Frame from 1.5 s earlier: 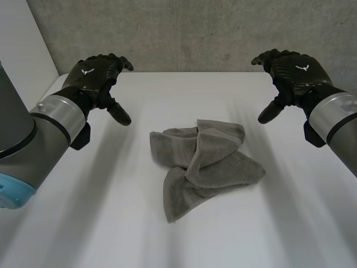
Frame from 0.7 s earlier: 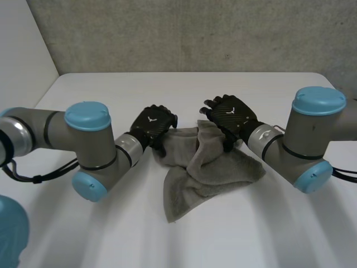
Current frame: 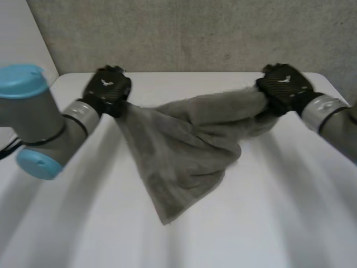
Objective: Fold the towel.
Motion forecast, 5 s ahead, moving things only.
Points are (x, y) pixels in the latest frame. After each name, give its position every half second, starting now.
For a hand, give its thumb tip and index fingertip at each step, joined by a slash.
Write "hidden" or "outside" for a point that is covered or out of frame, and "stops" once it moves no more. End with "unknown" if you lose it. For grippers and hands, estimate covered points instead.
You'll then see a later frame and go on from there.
gray towel: (189, 142) (193, 152) (198, 162) (199, 164) (199, 163) (199, 163) (199, 164) (199, 162) (198, 141) (197, 81) (198, 138)
left hand: (119, 113)/(127, 98) (113, 139)/(125, 112) (106, 166)/(124, 127) (110, 175)/(126, 138) (111, 172)/(124, 148) (110, 170)/(121, 151) (110, 173)/(122, 153) (108, 157)/(121, 140) (102, 119)/(114, 104) (79, 52)/(87, 31) (72, 122)/(83, 104)
right hand: (269, 111)/(259, 92) (275, 144)/(253, 113) (281, 177)/(248, 134) (279, 175)/(248, 142) (277, 164)/(253, 142) (283, 168)/(261, 149) (292, 182)/(269, 163) (295, 167)/(274, 149) (300, 130)/(282, 111) (318, 63)/(306, 42) (325, 108)/(311, 86)

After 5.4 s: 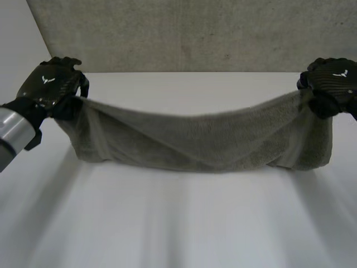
gray towel: (198, 138) (191, 86) (187, 102) (191, 133) (193, 146) (192, 149) (192, 150) (192, 151) (193, 152) (217, 157) (210, 160)
left hand: (74, 113)/(84, 97) (74, 54)/(81, 37) (77, 74)/(83, 57) (73, 108)/(81, 93) (84, 123)/(92, 111) (96, 129)/(104, 117) (86, 136)/(97, 108) (87, 150)/(100, 110) (94, 159)/(107, 117) (93, 161)/(106, 118) (93, 162)/(106, 119)
right hand: (315, 109)/(301, 88) (301, 60)/(288, 36) (297, 85)/(284, 65) (308, 116)/(295, 99) (301, 129)/(288, 112) (286, 132)/(274, 114) (287, 132)/(271, 99) (294, 162)/(277, 124) (306, 176)/(293, 152) (329, 135)/(319, 117) (224, 144)/(215, 127)

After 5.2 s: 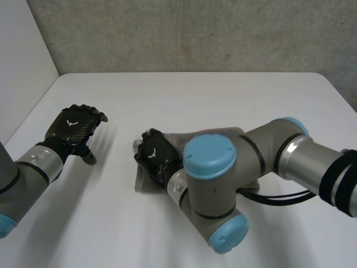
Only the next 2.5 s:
gray towel: (195, 161) (194, 161) (207, 166) (213, 172) (202, 175) (203, 176)
left hand: (94, 162)/(107, 120) (122, 156)/(138, 111) (137, 157)/(154, 111) (135, 157)/(150, 111) (139, 152)/(152, 105) (147, 148)/(160, 99)
right hand: (146, 166)/(138, 150) (223, 179)/(205, 144) (276, 188)/(260, 160) (253, 186)/(237, 163) (202, 185)/(182, 150) (216, 180)/(196, 128)

